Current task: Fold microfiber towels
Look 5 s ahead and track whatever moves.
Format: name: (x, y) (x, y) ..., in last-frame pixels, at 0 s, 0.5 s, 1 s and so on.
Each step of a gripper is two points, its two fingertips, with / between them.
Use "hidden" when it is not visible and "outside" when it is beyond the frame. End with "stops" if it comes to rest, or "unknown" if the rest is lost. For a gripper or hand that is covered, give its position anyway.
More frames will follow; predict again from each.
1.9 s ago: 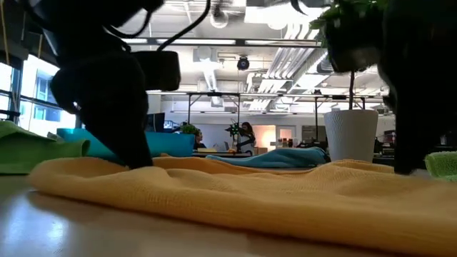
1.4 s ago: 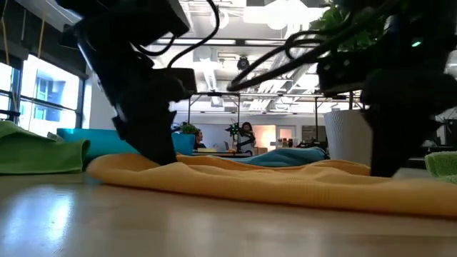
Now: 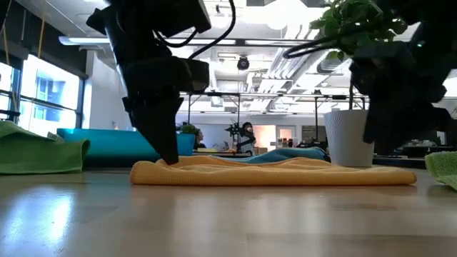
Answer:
orange microfiber towel: (271, 172) (271, 172) (267, 173) (271, 174) (266, 173) (245, 171) (223, 168) (193, 164) (175, 175) (168, 177) (164, 175)
robot's left gripper: (173, 157)/(175, 156) (163, 166)/(165, 166) (152, 173)/(156, 172) (176, 150)/(183, 145) (201, 69)/(207, 55) outside outside outside outside outside outside
robot's right gripper: (367, 144)/(380, 155) (382, 177)/(402, 190) (377, 178)/(386, 184) (392, 184)/(392, 184) (381, 151)/(381, 151) (296, 119)/(296, 119) (187, 134)/(187, 134) (160, 96)/(160, 96) (116, 147)/(117, 148) (129, 45)/(161, 78) (307, 85)/(294, 89)

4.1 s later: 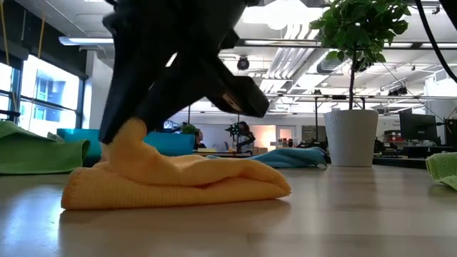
orange microfiber towel: (171, 178) (167, 177) (163, 175) (163, 175) (163, 175) (166, 178) (164, 176) (159, 157) (149, 103) (167, 114) (153, 121)
robot's left gripper: outside outside outside outside (139, 98)/(109, 88) (143, 172)/(126, 192) (137, 189)/(129, 203) (135, 141)/(134, 141) (158, 23)/(158, 23) (177, 66)/(177, 66) (159, 92)/(159, 92)
robot's right gripper: (111, 144)/(120, 148) (172, 38)/(192, 66) (329, 97)/(312, 99) (317, 124)/(292, 125) (290, 145)/(270, 138) (282, 210)/(263, 194) (274, 213)/(264, 203) (271, 182)/(270, 182) (247, 40)/(244, 46) outside (291, 2)/(291, 8)

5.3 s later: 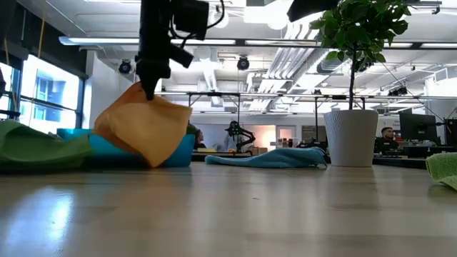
orange microfiber towel: (144, 125) (132, 127) (120, 130) (120, 136) stops
light green terry towel: (448, 170) (448, 170) (448, 170) (448, 170) (448, 170) (448, 170) (447, 170) (426, 174) (400, 178) stops
robot's left gripper: (148, 95)/(148, 95) (129, 109)/(129, 109) (111, 117)/(111, 117) (107, 115)/(110, 120) (122, 95)/(127, 100) (205, 53)/(216, 41) outside outside outside outside outside
robot's right gripper: (286, 17)/(289, 21) (285, 25)/(288, 28) (285, 25)/(288, 29) (285, 25)/(288, 29) (306, 40)/(308, 45) (443, 83)/(439, 89) outside outside (290, 138)/(292, 144) (450, 151)/(439, 164) outside

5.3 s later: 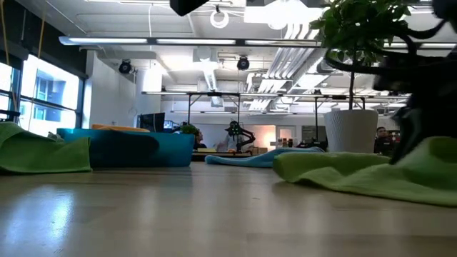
light green terry towel: (389, 174) (353, 180) (346, 182) (346, 182) (357, 194) (356, 192) (354, 189) (352, 187) (343, 186) (343, 188) (334, 183)
robot's left gripper: outside outside (264, 64)/(274, 53) (253, 157)/(263, 159) (291, 153)/(319, 117) (314, 103)/(325, 91) (292, 128)/(295, 130) (276, 139)/(279, 139) (233, 168)/(235, 173) (217, 175)/(217, 178) (207, 180)/(198, 186)
robot's right gripper: (397, 176)/(391, 174) (377, 150)/(372, 160) outside (385, 165)/(387, 161) (352, 141)/(356, 141) (433, 121)/(434, 127) outside (370, 167)/(374, 161) (368, 156)/(373, 152) (385, 171)/(390, 167) (360, 173)/(361, 164)

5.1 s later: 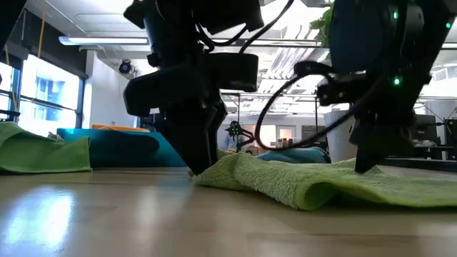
light green terry towel: (332, 182) (325, 181) (325, 181) (325, 181) (325, 181) (329, 178) (339, 165) (336, 148) (334, 129) (332, 119) (330, 123)
robot's left gripper: (210, 174)/(203, 179) (251, 98)/(256, 85) (258, 64)/(271, 29) (252, 56)/(268, 19) (256, 57)/(274, 25) (258, 53)/(273, 25) (290, 87)/(316, 69) (311, 127)/(345, 118) (262, 151)/(281, 158) (214, 164)/(230, 172) (216, 177)/(229, 181)
robot's right gripper: (360, 171)/(362, 162) (424, 137)/(413, 134) outside outside outside outside (435, 93)/(435, 93) (396, 72)/(396, 72) (390, 24)/(390, 24) (380, 8)/(380, 8) (360, 24)/(360, 24)

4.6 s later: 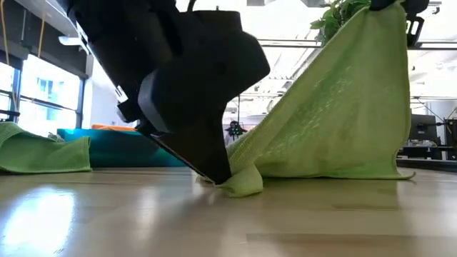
light green terry towel: (332, 118) (330, 125) (330, 127) (329, 130) (328, 132) (326, 131) (324, 130) (322, 129) (312, 117) (289, 89) (256, 82)
robot's left gripper: (209, 164)/(226, 172) (223, 182)/(236, 184) (229, 180)/(259, 169) (251, 159)/(292, 136) (256, 156)/(296, 134) (269, 161)/(310, 136) (266, 181)/(306, 160) (279, 176)/(289, 171) (251, 57)/(251, 57) outside outside
robot's right gripper: (376, 12)/(376, 12) (356, 27)/(356, 27) (351, 31)/(351, 31) (350, 35)/(350, 35) (344, 39)/(344, 39) (342, 38)/(342, 38) (331, 34)/(331, 34) (330, 35)/(330, 35) (357, 20)/(357, 20) outside outside

